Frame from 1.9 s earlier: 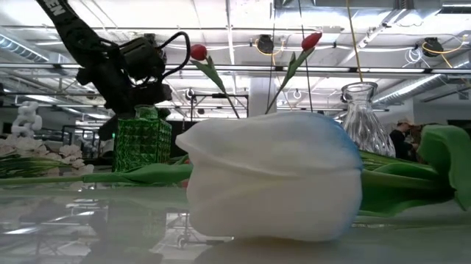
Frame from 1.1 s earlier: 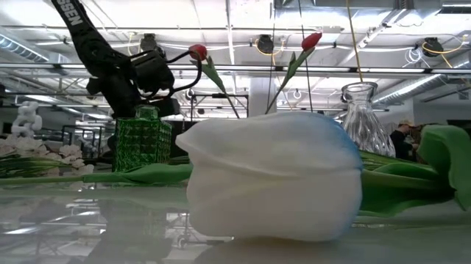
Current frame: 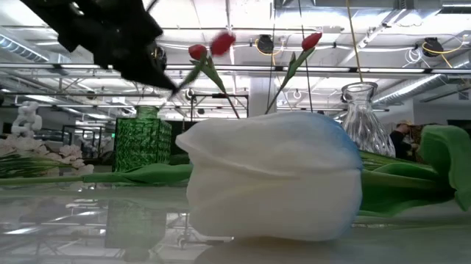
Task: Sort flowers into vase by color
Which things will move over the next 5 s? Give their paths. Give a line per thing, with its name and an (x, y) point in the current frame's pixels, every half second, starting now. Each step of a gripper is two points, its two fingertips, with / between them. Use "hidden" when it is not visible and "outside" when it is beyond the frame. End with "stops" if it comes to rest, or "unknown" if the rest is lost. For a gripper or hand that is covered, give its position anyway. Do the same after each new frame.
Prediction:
red tulip: (193, 75) (172, 26) (191, 15) (199, 21) (193, 22) (232, 28) (246, 38) (243, 43) (245, 51) (248, 56) (247, 59)
red tulip: (293, 70) (293, 70) (293, 70) (293, 70) (293, 70) (293, 70) (293, 71) (294, 72) (297, 76) (299, 79) (299, 79)
robot's left gripper: (176, 87)/(176, 87) outside outside outside outside outside (177, 13)/(172, 1) (175, 18)/(169, 4) stops
robot's right gripper: outside outside outside outside outside outside (246, 44)/(246, 44) (243, 55)/(243, 55) (245, 63)/(245, 63) (247, 67)/(248, 68) (247, 67)/(249, 69)

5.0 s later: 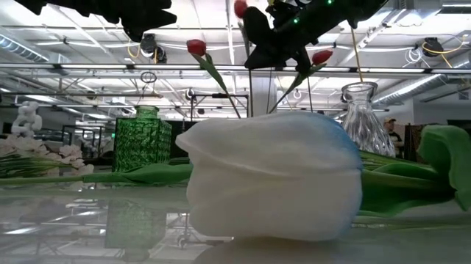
red tulip: (247, 59) (218, 75) stops
robot's left gripper: (175, 18)/(169, 5) (175, 18)/(169, 5) (175, 22)/(168, 9) (175, 26)/(172, 15) outside (197, 28)/(197, 28) (217, 35)/(217, 35) (192, 9)/(193, 8) (169, 31)/(168, 31) (146, 93)/(146, 92) (146, 131)/(150, 131)
robot's right gripper: (247, 67)/(249, 69) (244, 63)/(252, 68) (236, 53)/(248, 62) (240, 14)/(251, 26) outside outside outside (298, 22)/(300, 32) (328, 60)/(333, 65) (356, 110)/(363, 110) (348, 111)/(356, 111)

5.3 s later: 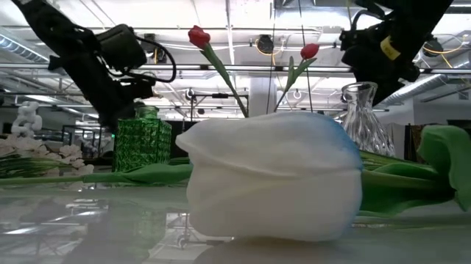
bunch of small white flowers: hidden hidden hidden (187, 90) (171, 25) hidden hidden hidden hidden hidden hidden
robot's left gripper: (142, 146)/(148, 148) (149, 159)/(154, 162) (155, 165)/(156, 165) (161, 101)/(162, 101) (149, 4)/(149, 3) outside outside outside outside outside outside
robot's right gripper: (352, 114)/(360, 113) (354, 114)/(362, 114) (352, 113)/(361, 113) (352, 113)/(360, 113) (337, 92)/(347, 97) outside outside outside outside outside outside

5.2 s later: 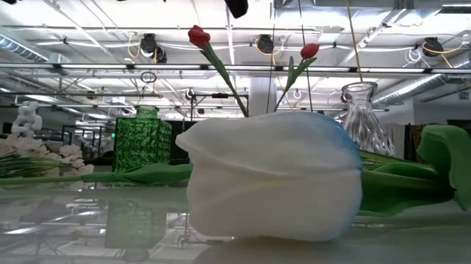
bunch of small white flowers: hidden hidden (154, 4) (140, 8) (151, 19) (162, 40) (168, 56) (168, 60) stops
bunch of small white flowers: (33, 160) (33, 160) (33, 160) (33, 160) (33, 160) (33, 160) (33, 160) (33, 160) (33, 160) (40, 161) (54, 162)
robot's left gripper: outside outside outside outside (151, 6)/(150, 5) (158, 30)/(157, 27) (146, 66)/(138, 54) (75, 61)/(43, 23) outside outside (56, 156)/(59, 152)
robot's right gripper: outside outside outside/(178, 5) outside outside outside outside outside outside outside outside

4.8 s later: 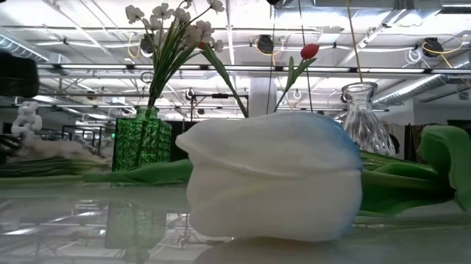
bunch of small white flowers: (52, 162) (59, 162) (66, 162) (75, 162) (84, 163) (87, 163) (87, 163) (87, 163) (97, 124) (106, 71) (103, 11)
robot's left gripper: (3, 176)/(2, 168) (54, 152)/(62, 143) (34, 169)/(44, 164) (53, 174)/(60, 173) (63, 163)/(63, 163) (56, 154)/(56, 154) (53, 154)/(54, 157) (55, 164)/(56, 171) (64, 152)/(64, 152) (93, 77)/(94, 76) outside

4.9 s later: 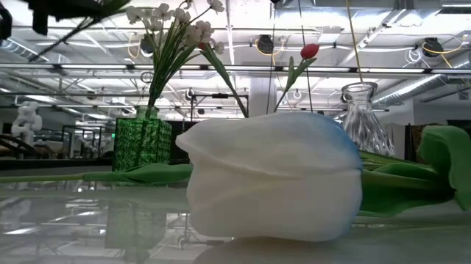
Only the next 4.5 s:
bunch of small white flowers: (103, 11) hidden hidden hidden hidden hidden hidden hidden hidden (132, 22)
robot's left gripper: (105, 10)/(105, 9) outside outside outside outside outside outside outside outside (147, 8)/(147, 8)

